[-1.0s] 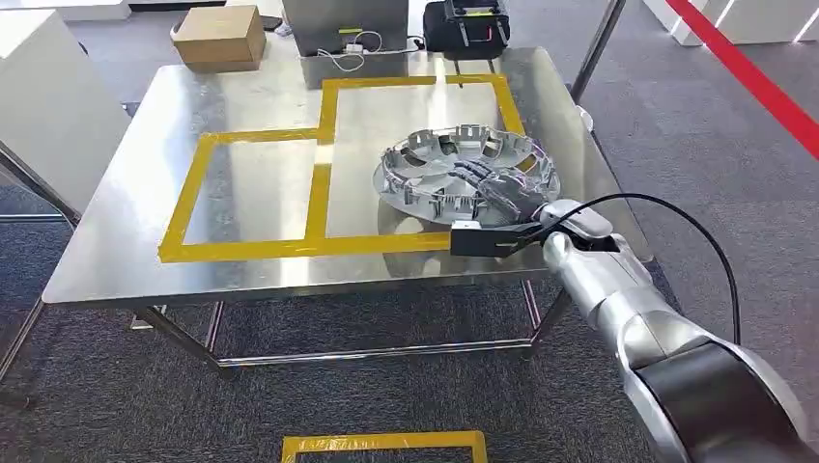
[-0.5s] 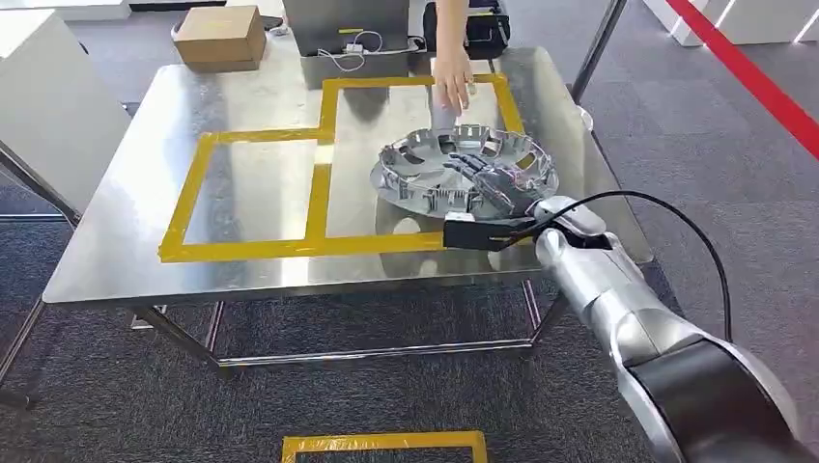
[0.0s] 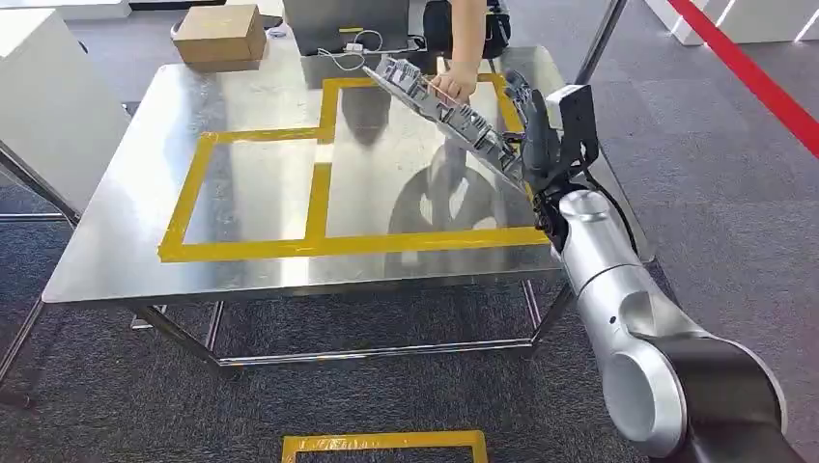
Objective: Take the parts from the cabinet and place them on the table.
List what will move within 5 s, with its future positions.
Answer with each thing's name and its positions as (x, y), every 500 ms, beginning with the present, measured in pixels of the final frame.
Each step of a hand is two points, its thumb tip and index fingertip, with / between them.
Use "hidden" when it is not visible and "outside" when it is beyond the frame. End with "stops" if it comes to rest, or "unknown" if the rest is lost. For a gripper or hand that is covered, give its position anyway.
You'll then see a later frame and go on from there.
silver wheel hubcap: (450, 125) (442, 102) (430, 121) (422, 136) (417, 132) (416, 116) (433, 99) (436, 84) (425, 67) (432, 52) (433, 38)
right robot hand: (531, 93)/(509, 73) (555, 78)/(531, 58) (562, 79)/(539, 56) (566, 79)/(543, 55) (550, 82)/(527, 58) (556, 105)/(534, 79) (606, 153)/(584, 125) (645, 210)/(621, 179) (648, 247)/(622, 217) (631, 289)/(604, 261) (594, 347)/(581, 320)
human hand: (465, 101)/(452, 106) (431, 17)/(426, 28) outside outside outside outside outside outside outside outside outside

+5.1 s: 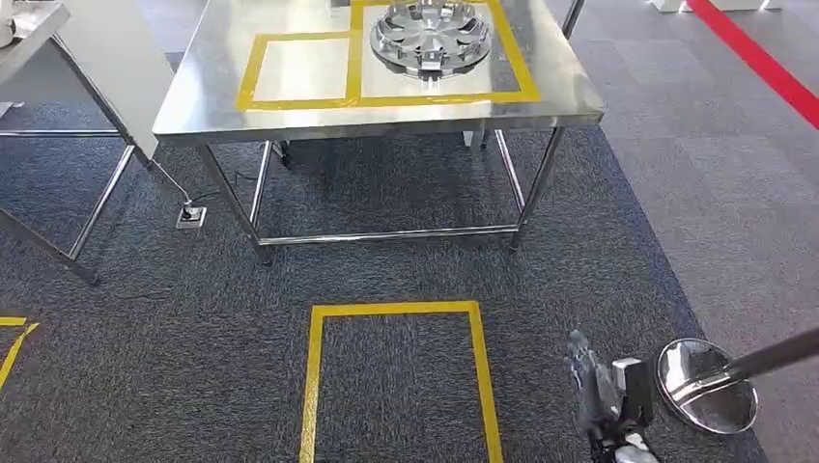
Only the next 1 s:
right robot hand: (584, 359)/(575, 333) (563, 454)/(530, 453) outside

